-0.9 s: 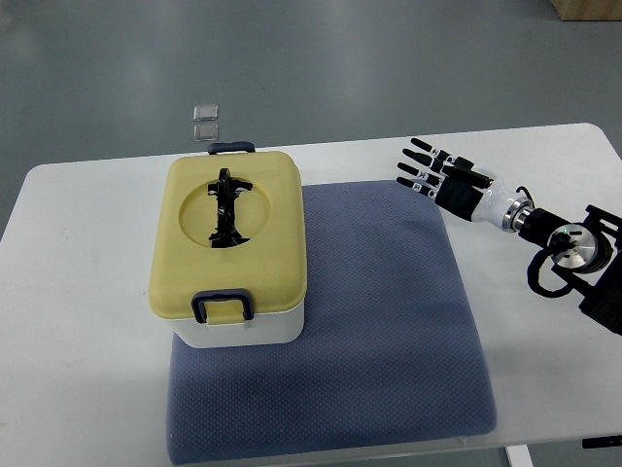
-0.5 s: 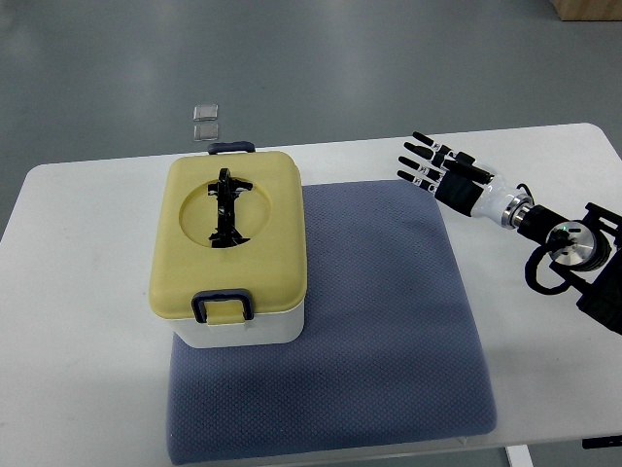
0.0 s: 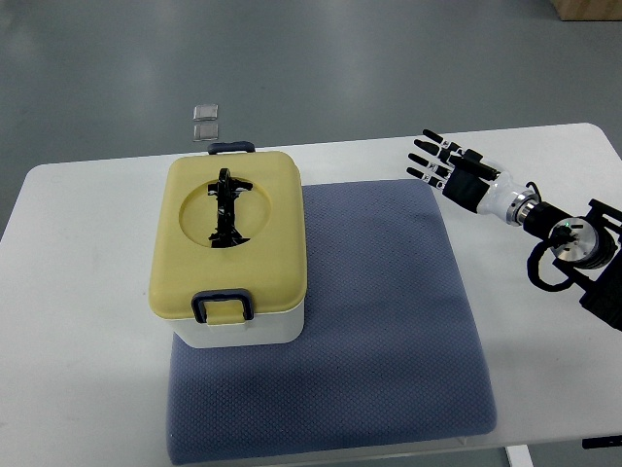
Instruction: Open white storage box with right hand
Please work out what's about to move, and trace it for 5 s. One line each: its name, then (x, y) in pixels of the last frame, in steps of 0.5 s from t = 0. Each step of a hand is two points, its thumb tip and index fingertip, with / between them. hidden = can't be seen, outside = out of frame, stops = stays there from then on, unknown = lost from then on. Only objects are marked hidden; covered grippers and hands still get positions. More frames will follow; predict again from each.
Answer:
yellow box lid with black handle: (229, 233) (229, 233) (229, 233) (229, 233) (229, 233) (229, 233) (229, 233) (223, 227) (214, 219) (246, 159) (333, 193)
white and black robot hand: (452, 159)/(424, 131) (412, 154)/(369, 107) (371, 149)/(315, 83) (331, 149)/(259, 76) (288, 172)/(196, 135) (270, 198)/(175, 176) (256, 210)/(172, 196) (241, 195)/(177, 185) (226, 175)/(184, 168) (283, 102)/(253, 93) (369, 145)/(342, 136)

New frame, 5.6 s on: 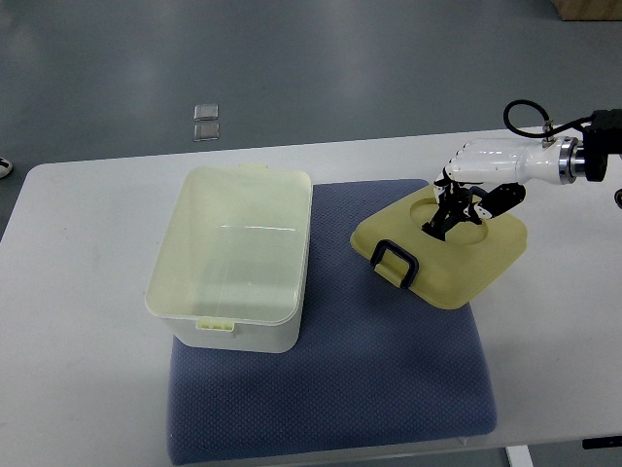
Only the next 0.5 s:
yellow box lid with black handle: (440, 245) (404, 261)
white and black robot hand: (471, 211)/(447, 201) (435, 234)/(378, 201)

